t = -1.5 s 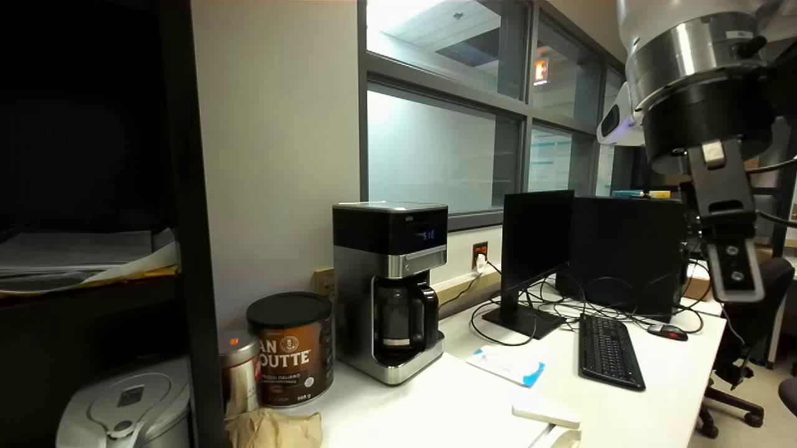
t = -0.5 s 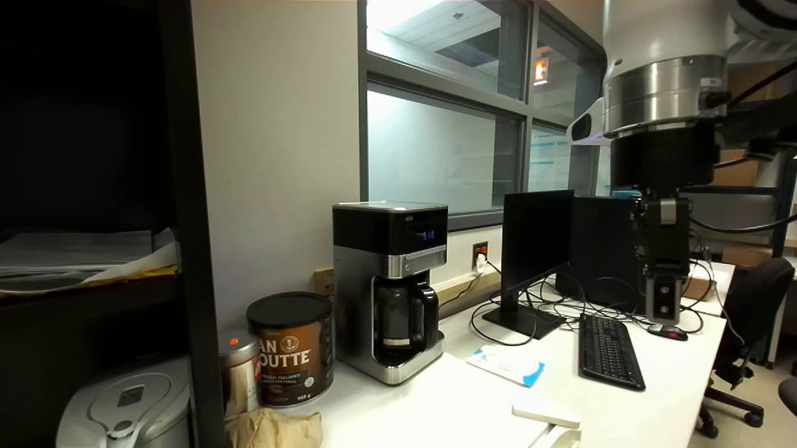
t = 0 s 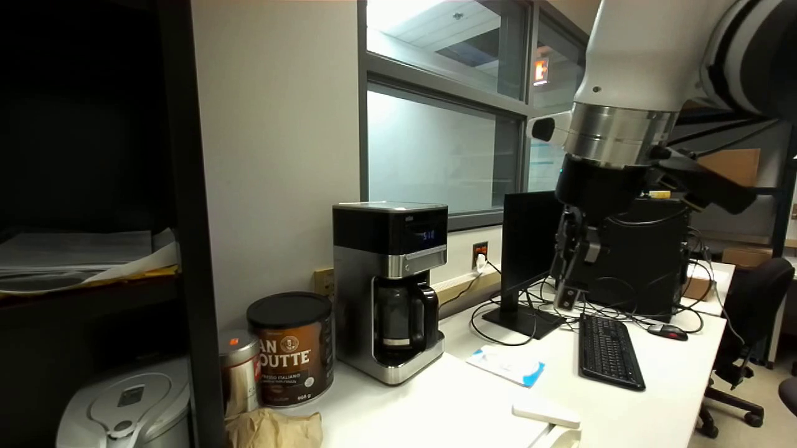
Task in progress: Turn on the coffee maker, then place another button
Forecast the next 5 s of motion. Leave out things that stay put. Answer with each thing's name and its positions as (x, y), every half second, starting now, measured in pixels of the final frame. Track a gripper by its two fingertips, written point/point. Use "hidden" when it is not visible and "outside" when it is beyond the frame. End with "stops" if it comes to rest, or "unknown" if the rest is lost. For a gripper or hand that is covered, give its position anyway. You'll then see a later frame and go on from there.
gripper: (559, 279)/(563, 309) (509, 255)/(509, 261) (478, 234)/(478, 235) (462, 266)/(462, 267) (450, 263)/(449, 264) (438, 264)/(437, 265) (430, 261)/(430, 262) (427, 264)/(426, 265) (423, 262)/(422, 263) (416, 268)/(416, 269) (411, 270)/(411, 270)

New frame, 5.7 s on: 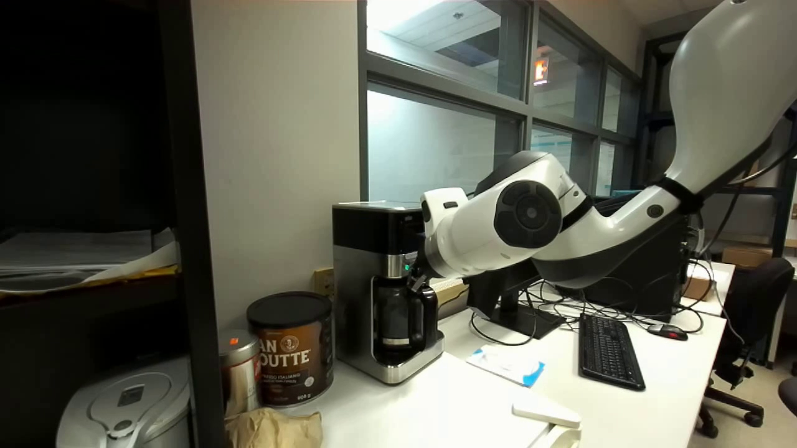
gripper: (414, 267)/(414, 267) (417, 265)/(417, 265) (433, 264)/(433, 265) (457, 252)/(456, 252) (469, 247)/(469, 247) (473, 243)/(473, 243) (470, 239)/(470, 240) (462, 244)/(462, 244) (455, 244)/(455, 244) (451, 247)/(450, 248) (448, 254)/(447, 254)

